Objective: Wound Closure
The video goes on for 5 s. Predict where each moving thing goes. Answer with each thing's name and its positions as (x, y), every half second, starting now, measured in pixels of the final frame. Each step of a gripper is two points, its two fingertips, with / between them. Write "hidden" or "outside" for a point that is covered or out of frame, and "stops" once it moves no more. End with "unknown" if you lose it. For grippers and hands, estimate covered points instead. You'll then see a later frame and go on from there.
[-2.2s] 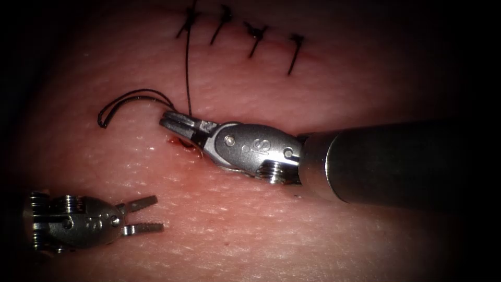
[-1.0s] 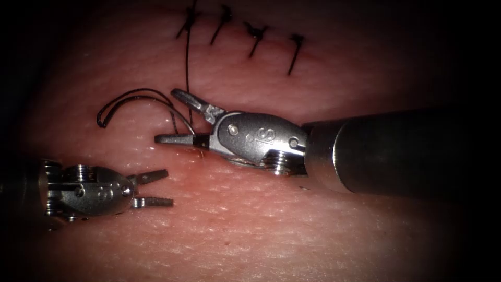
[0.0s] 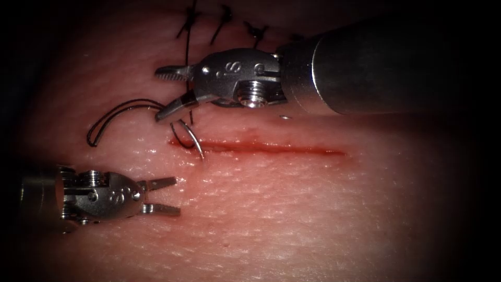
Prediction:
curved suture needle: (152, 121) (152, 121) (156, 117) (160, 113) (167, 109) (178, 105) (190, 102) (193, 98) (192, 108) (188, 120) (183, 131)
black suture thread: (163, 98) (163, 97) (167, 94) (171, 91) (175, 87) (180, 84) (184, 81) (186, 78) (185, 82) (180, 88) (172, 95)
left gripper: (176, 180)/(180, 211) (175, 179)/(179, 211) (174, 178)/(178, 209) (173, 176)/(177, 207) (174, 172)/(178, 199) (180, 163)/(182, 182) (185, 153)/(186, 166) (193, 145)/(193, 154) (194, 144)/(192, 151) (188, 140)/(184, 153) (180, 132)/(173, 156)
right gripper: (155, 74)/(156, 118) (134, 88)/(141, 133) (138, 88)/(143, 122) (142, 89)/(145, 111) (148, 86)/(149, 101) (157, 76)/(157, 92) (166, 67)/(166, 84) (169, 60)/(168, 77) (169, 70)/(168, 88) (168, 83)/(165, 100) (167, 92)/(162, 110)

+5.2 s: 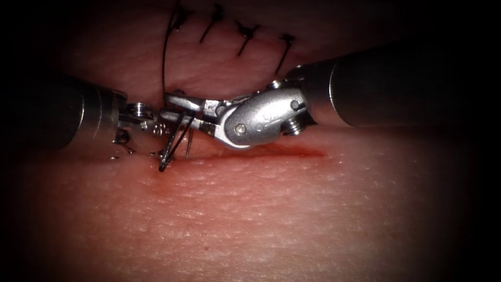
curved suture needle: (181, 135) (182, 132) (182, 125) (185, 127) (184, 117) (186, 109) (189, 102) (191, 94) (191, 89) (191, 85) (179, 109)
black suture thread: (169, 97) (179, 96) (182, 90) (185, 89) (184, 83) (185, 76) (188, 73) (192, 70) (193, 69) (193, 68) (187, 75)
left gripper: (177, 129)/(168, 157) (158, 131)/(156, 166) (159, 159)/(158, 174) (165, 182)/(165, 191) (169, 191)/(168, 200) (173, 195)/(173, 204) (174, 194)/(174, 205) (175, 192)/(175, 206) (175, 191)/(175, 207) (175, 190)/(175, 208) (167, 192)/(167, 211)
right gripper: (166, 96)/(160, 114) (165, 94)/(161, 110) (170, 85)/(165, 102) (170, 94)/(165, 110) (167, 86)/(162, 100) (169, 76)/(163, 90) (171, 69)/(165, 81) (174, 62)/(168, 72) (172, 68)/(167, 74) (168, 76)/(165, 79) (158, 99)/(155, 102)

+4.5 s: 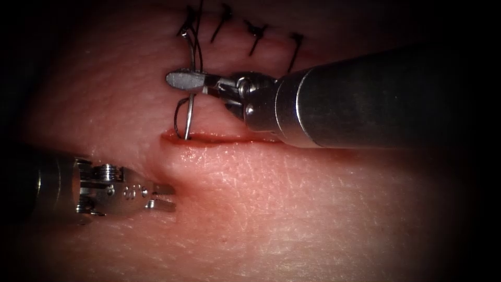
curved suture needle: (191, 85) (179, 109) (170, 134) (168, 138) (171, 133) (175, 130) (181, 124) (179, 126) (177, 140) (172, 156) (168, 169)
black suture thread: (193, 68) (187, 75) (182, 81) (179, 78) (178, 73) (182, 73) (187, 74) (187, 76) (187, 81) (186, 83) (184, 85)
left gripper: (175, 190)/(175, 208) (167, 192)/(167, 211) (161, 195)/(161, 213) (162, 188)/(161, 206) (162, 182)/(161, 201) (161, 181)/(160, 201) (161, 181)/(160, 201) (161, 184)/(160, 202) (160, 188)/(159, 207) stops
right gripper: (168, 76)/(165, 79) (158, 99)/(155, 102) (148, 121)/(146, 123) (151, 111)/(138, 120) (155, 93)/(137, 109) (161, 83)/(142, 103) (169, 78)/(151, 92) (160, 87)/(158, 90) (160, 102)/(157, 105) (155, 121)/(153, 124) (153, 136)/(150, 139)

